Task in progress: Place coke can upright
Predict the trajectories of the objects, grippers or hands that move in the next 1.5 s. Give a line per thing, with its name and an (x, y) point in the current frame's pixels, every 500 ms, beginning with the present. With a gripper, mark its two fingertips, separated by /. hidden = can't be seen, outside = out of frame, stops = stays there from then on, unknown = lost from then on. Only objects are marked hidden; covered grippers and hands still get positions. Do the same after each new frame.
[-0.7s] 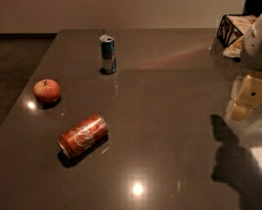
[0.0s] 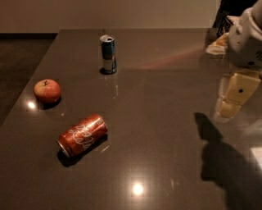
robot gripper: (208, 50)/(220, 120) (160, 51)/(186, 119) (124, 59)/(160, 123) (102, 77)/(148, 135)

